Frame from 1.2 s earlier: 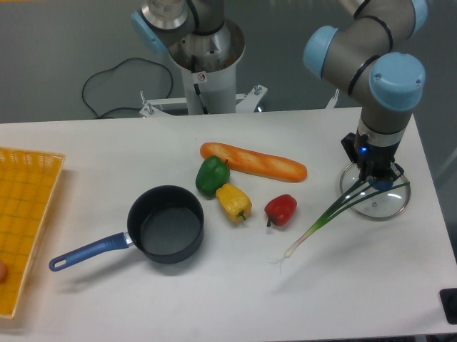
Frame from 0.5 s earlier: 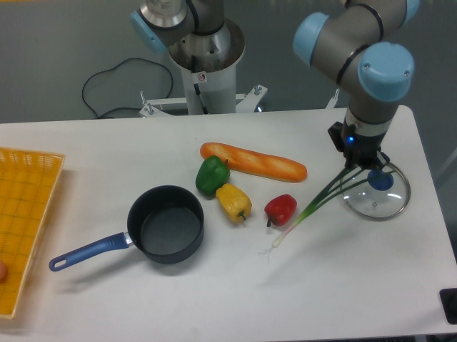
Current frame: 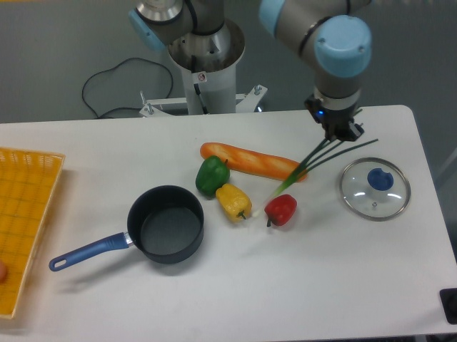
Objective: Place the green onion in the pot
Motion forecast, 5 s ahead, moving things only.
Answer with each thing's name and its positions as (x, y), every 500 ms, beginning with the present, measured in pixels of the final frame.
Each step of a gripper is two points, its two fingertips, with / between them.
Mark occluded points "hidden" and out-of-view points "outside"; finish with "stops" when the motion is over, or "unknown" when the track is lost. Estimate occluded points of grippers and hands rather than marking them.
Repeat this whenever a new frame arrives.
green onion: (308, 166) (266, 161) (229, 158) (212, 160) (209, 163) (205, 169) (200, 178) (196, 183) stops
gripper: (335, 135)/(331, 132) (290, 133)/(287, 130) (254, 130)/(251, 127) (232, 135)/(228, 132) (223, 141)/(219, 138) (214, 147)/(211, 145) (211, 155)/(202, 151) (219, 161)/(189, 145) (224, 166)/(192, 153) (258, 181)/(221, 174) (300, 197)/(262, 185)

